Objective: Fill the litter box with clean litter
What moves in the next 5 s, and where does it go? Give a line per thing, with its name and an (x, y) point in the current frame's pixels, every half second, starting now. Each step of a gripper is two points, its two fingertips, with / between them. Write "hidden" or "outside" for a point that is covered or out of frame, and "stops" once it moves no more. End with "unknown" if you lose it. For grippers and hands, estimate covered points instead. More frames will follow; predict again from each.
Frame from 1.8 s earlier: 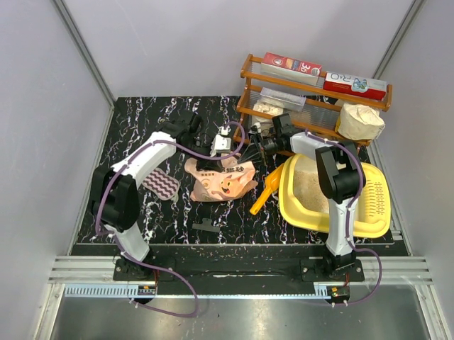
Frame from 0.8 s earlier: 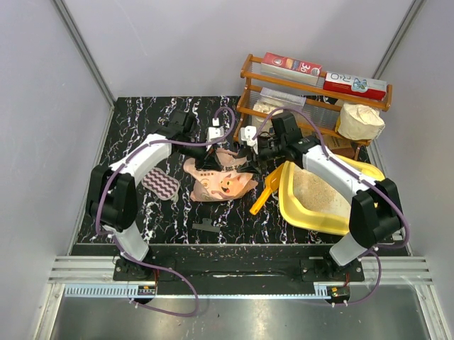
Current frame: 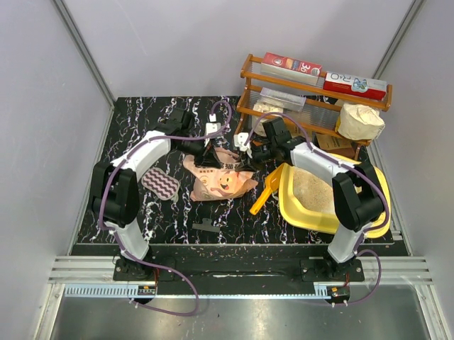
pink cat litter bag: (220, 176) (219, 177) (218, 177) (218, 177) (217, 176) (216, 176) (214, 176) (210, 177) (206, 178) stops
robot's left gripper: (221, 166)/(221, 166) (202, 164)/(202, 169) (196, 169)/(196, 169) (200, 160)/(200, 169) (209, 161)/(208, 170) (204, 147)/(205, 161) (204, 164)/(203, 170) (190, 167)/(190, 167) stops
robot's right gripper: (236, 169)/(236, 166) (236, 168)/(236, 168) (234, 167)/(234, 167) (228, 164)/(228, 164) (228, 166)/(228, 166) (228, 165)/(228, 165) (228, 166)/(228, 166) (219, 165)/(219, 165) (220, 165)/(220, 164) (222, 167)/(222, 165) (225, 166)/(225, 166)

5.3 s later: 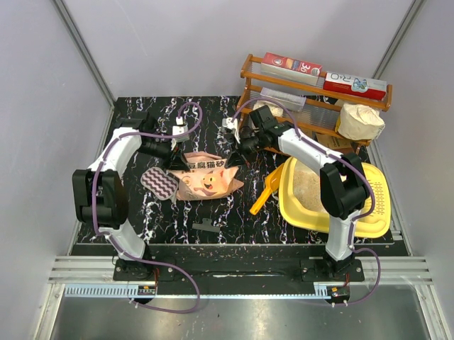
robot's left gripper: (190, 167)/(190, 169) (217, 156)/(218, 163) (225, 162)/(225, 164) (225, 163)/(225, 163) (226, 163)/(226, 163) (226, 161)/(226, 161) (227, 157)/(227, 157) stops
robot's right gripper: (226, 166)/(226, 166) (227, 165)/(227, 165) (228, 164)/(228, 164) (243, 150)/(247, 142) (231, 198)/(232, 187) (208, 219)/(211, 211) (208, 222)/(213, 216) (206, 225)/(211, 220) (204, 223)/(209, 217) (202, 221)/(206, 217) (203, 222)/(205, 220)

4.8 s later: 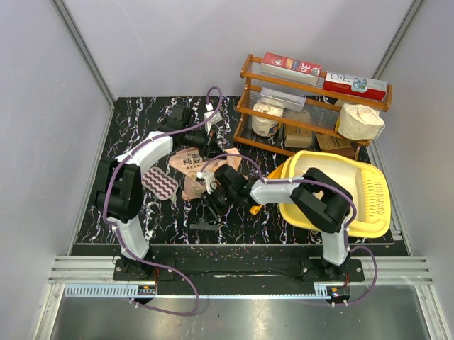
black bag clip: (204, 226) (202, 227) (223, 200) (236, 177) (233, 168) (233, 167) (234, 169) (236, 168) (237, 164) stops
robot's left gripper: (227, 157)/(227, 157) (227, 157)/(227, 157) (222, 161)/(222, 161) (213, 169)/(213, 169) (217, 165)/(217, 165) (218, 166)/(218, 166) (221, 161)/(221, 166) (222, 162)/(221, 169) (225, 162)/(225, 168) stops
robot's right gripper: (203, 222)/(206, 218) (205, 223)/(205, 223) (228, 188)/(228, 188) (241, 177)/(241, 177) (233, 162)/(233, 162) (236, 166)/(236, 166) (238, 164)/(238, 164) (238, 163)/(238, 163) (236, 158)/(236, 158) (237, 159)/(237, 159) (238, 164)/(245, 154)

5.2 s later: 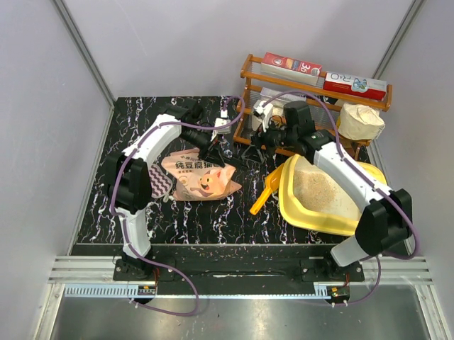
black bag clip: (233, 162) (234, 161) (235, 160) (234, 159) (236, 159) (238, 158) (240, 158) (240, 160) (239, 165) (244, 156) (243, 157)
robot's left gripper: (226, 165)/(226, 165) (226, 164)/(226, 164) (226, 164)/(226, 164) (226, 164)/(226, 164) (226, 162)/(226, 167) (224, 164)/(224, 166) (224, 165)/(224, 165) (224, 164)/(224, 164) (220, 160)/(221, 166) (216, 163)/(217, 166) (217, 164)/(217, 164)
robot's right gripper: (242, 157)/(250, 145) (236, 166)/(240, 156) (234, 165)/(237, 157) (232, 161)/(234, 156) (234, 159)/(234, 159) (244, 156)/(244, 156) (242, 154)/(242, 154) (240, 157)/(240, 157) (236, 161)/(236, 161) (241, 153)/(241, 153) (240, 152)/(240, 152)

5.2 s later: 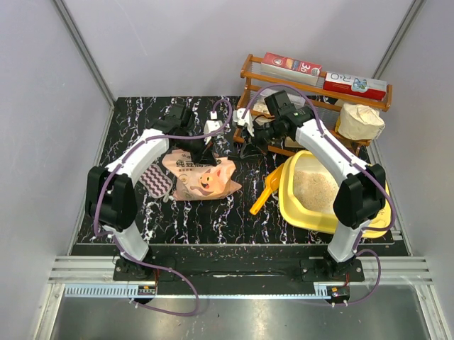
black bag clip: (243, 158) (240, 161) (235, 165) (238, 153) (237, 156) (242, 160) (235, 161) (227, 163) (221, 163) stops
robot's left gripper: (217, 164)/(217, 164) (217, 164)/(217, 164) (208, 158)/(210, 164) (206, 163)/(206, 164) (207, 165)/(207, 165) (207, 164)/(207, 164) (207, 164)/(207, 164) (202, 159)/(205, 165) (177, 150)/(186, 157) (172, 149)/(183, 157) (172, 141)/(191, 153)
robot's right gripper: (241, 154)/(241, 154) (240, 157)/(240, 157) (230, 161)/(230, 161) (239, 150)/(239, 150) (238, 152)/(238, 152) (239, 156)/(239, 156) (235, 157)/(235, 157) (225, 161)/(225, 161) (216, 161)/(216, 161) (213, 166)/(213, 162) (224, 143)/(236, 124)

